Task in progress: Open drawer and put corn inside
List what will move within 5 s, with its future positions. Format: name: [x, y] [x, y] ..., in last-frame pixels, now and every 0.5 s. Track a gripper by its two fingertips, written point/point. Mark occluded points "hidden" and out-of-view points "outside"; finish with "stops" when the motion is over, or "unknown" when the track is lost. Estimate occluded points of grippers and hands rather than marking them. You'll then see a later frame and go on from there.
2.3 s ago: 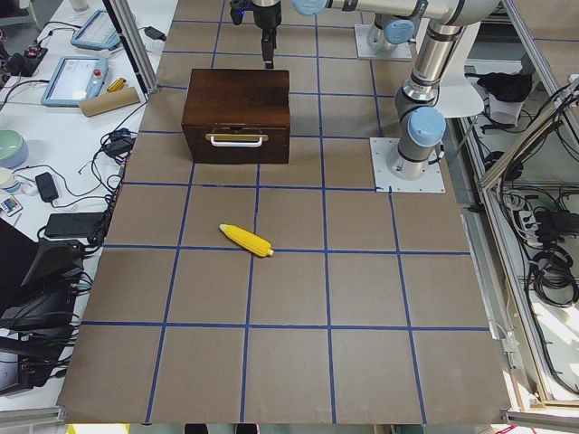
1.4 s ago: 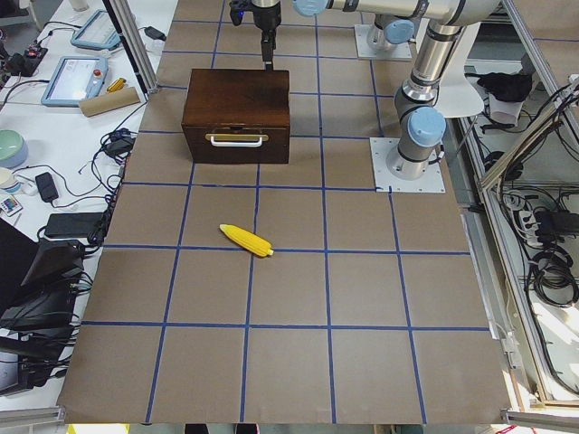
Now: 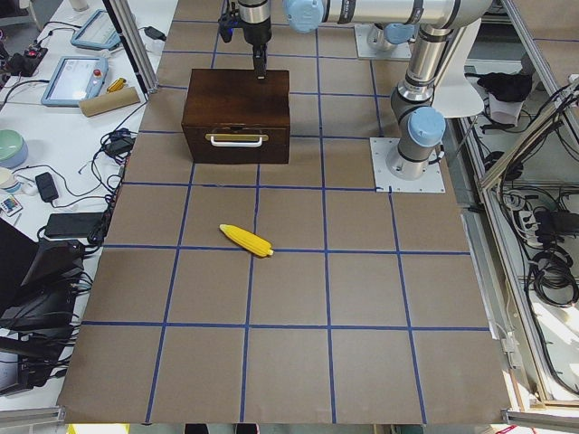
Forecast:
robot's left gripper: [261, 89]/[262, 69] [254, 138]/[255, 114] [250, 172]/[250, 147] [243, 187]/[244, 163] [233, 165]/[232, 139] [233, 162]/[232, 136] [234, 165]/[233, 139] [235, 167]/[234, 142] [236, 172]/[235, 147] [236, 178]/[235, 154] [237, 185]/[236, 160]

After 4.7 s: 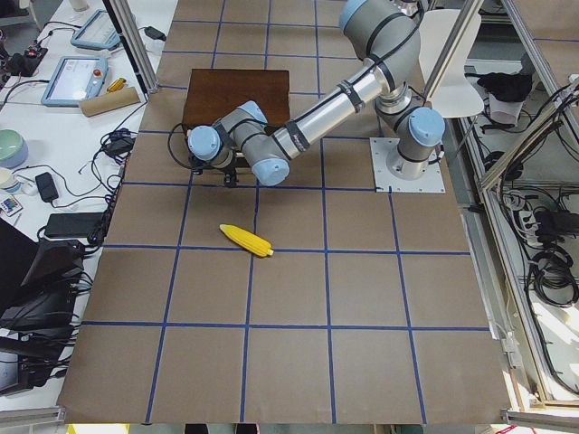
wooden drawer with white handle: [237, 141] [237, 145] [236, 149] [236, 153] stops
robot's left gripper: [237, 182]/[235, 157] [238, 186]/[236, 161] [239, 195]/[237, 169] [238, 197]/[236, 172] [239, 203]/[237, 177] [240, 206]/[237, 180] [237, 200]/[235, 174] [238, 215]/[240, 189] [237, 240]/[242, 215] [243, 249]/[248, 225] [247, 255]/[252, 231]

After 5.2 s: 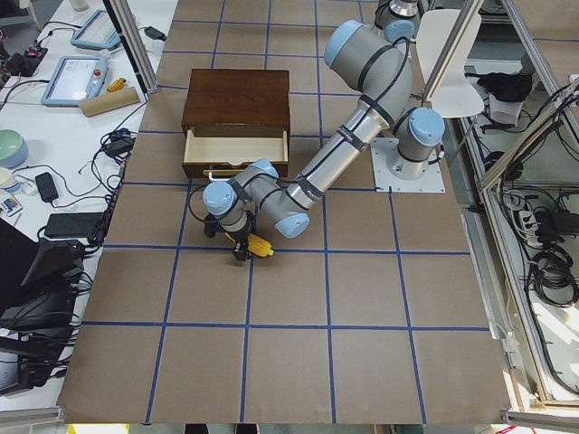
yellow corn cob: [247, 241] [245, 240] [244, 240] [241, 231] [234, 200] [231, 169] [228, 139] [228, 136] [232, 158] stops
robot's left gripper: [248, 256]/[253, 232] [249, 253]/[252, 239] [250, 247]/[250, 246] [248, 245]/[248, 244] [242, 213]/[243, 212] [235, 158]/[236, 157] [236, 142]/[236, 140] [234, 148]/[236, 131] [239, 137]/[241, 115] [253, 98]/[256, 78] [257, 68]/[263, 51]

